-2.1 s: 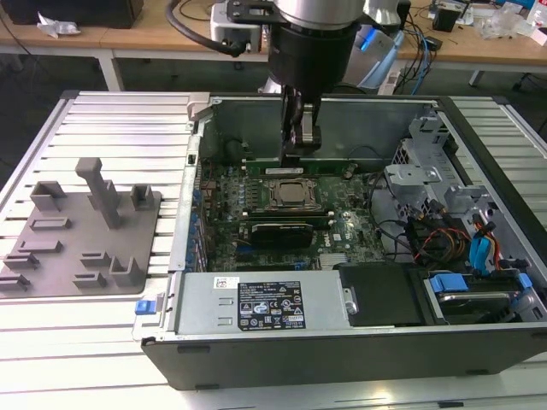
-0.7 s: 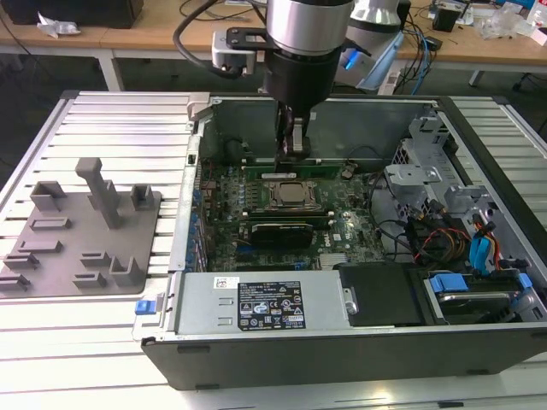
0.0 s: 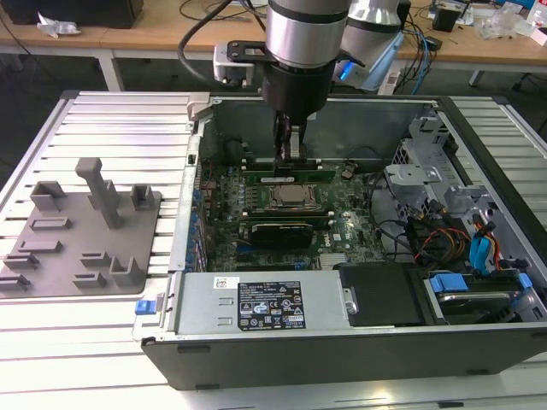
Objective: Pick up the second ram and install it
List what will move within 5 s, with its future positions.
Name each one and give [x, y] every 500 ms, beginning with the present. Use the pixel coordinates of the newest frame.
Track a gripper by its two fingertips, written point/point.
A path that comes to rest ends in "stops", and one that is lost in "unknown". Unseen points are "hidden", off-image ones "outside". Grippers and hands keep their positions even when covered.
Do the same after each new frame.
green RAM stick: [290, 177] [289, 180] [289, 183] [288, 186] [288, 189] [287, 190] [287, 190] [287, 190] [287, 192] [288, 195] [290, 200]
gripper: [275, 189]/[275, 189] [274, 191]/[274, 191] [274, 195]/[274, 195] [274, 198]/[274, 198] [273, 201]/[273, 201] [273, 202]/[273, 202] [273, 202]/[273, 202] [273, 202]/[273, 202] [273, 202]/[273, 202] [272, 206]/[272, 206] [276, 211]/[276, 211]

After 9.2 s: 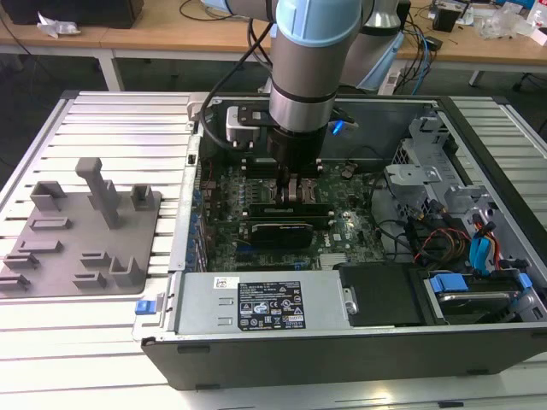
gripper: [277, 220]/[277, 220] [277, 220]/[277, 220] [276, 222]/[276, 222] [276, 223]/[276, 223] [276, 224]/[276, 224] [276, 216]/[277, 223] [279, 212]/[280, 219] [289, 211]/[290, 218] [290, 214]/[290, 216] stops

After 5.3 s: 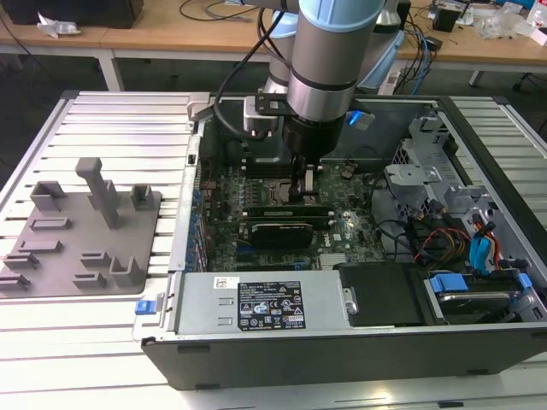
gripper: [290, 213]/[290, 213] [290, 213]/[290, 213] [295, 213]/[295, 213] [308, 213]/[308, 213] [316, 215]/[316, 215] [318, 217]/[318, 217] [318, 218]/[318, 218] [318, 219]/[318, 219] [318, 220]/[318, 220] [318, 220]/[318, 220] [319, 216]/[319, 216]

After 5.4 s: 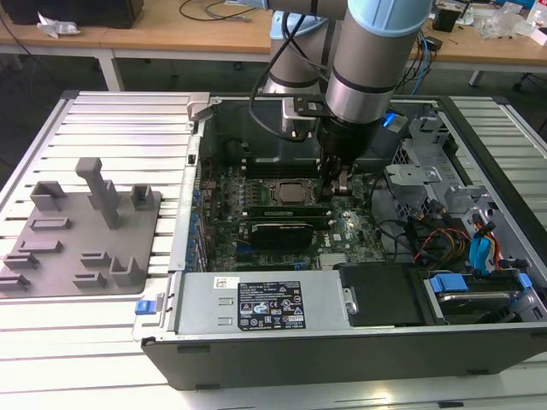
gripper: [319, 213]/[319, 213] [318, 213]/[318, 213] [306, 213]/[306, 213] [291, 214]/[291, 214] [277, 215]/[277, 215] [272, 215]/[272, 215] stops

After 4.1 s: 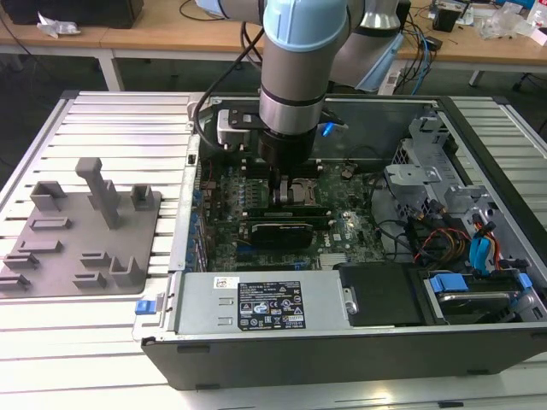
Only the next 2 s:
gripper: [269, 221]/[269, 221] [269, 222]/[269, 222] [269, 217]/[269, 217] [277, 215]/[277, 215] [289, 214]/[289, 214]

